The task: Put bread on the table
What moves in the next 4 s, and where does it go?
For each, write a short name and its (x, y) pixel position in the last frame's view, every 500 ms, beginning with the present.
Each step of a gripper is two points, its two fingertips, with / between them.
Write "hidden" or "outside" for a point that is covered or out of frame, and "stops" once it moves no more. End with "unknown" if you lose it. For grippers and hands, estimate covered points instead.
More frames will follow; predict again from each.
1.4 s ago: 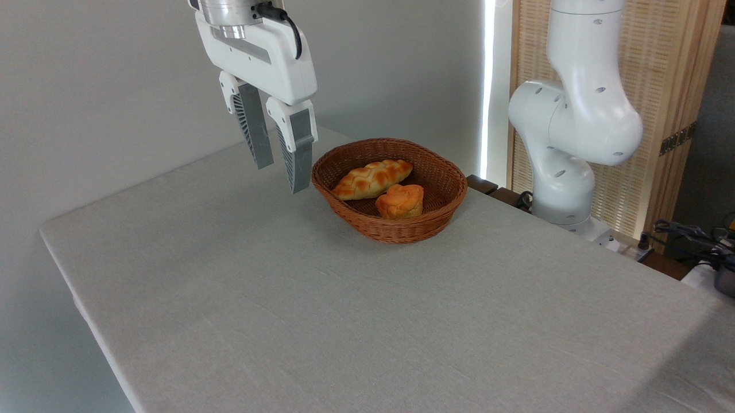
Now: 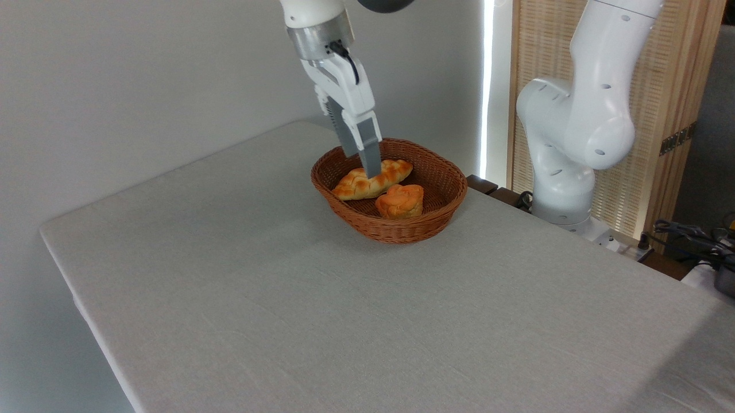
round orange bread roll: (400, 203) (398, 203) (397, 202) (395, 202) (330, 182) (311, 221) (293, 260) (289, 277) (289, 280)
robot gripper: (374, 176)/(350, 155) (390, 187)/(371, 168) (395, 197)/(380, 180) (401, 206)/(389, 193) (339, 187)/(323, 173) (320, 222)/(305, 207) (302, 257)/(287, 240) (293, 255)/(268, 230) (297, 217)/(263, 190)

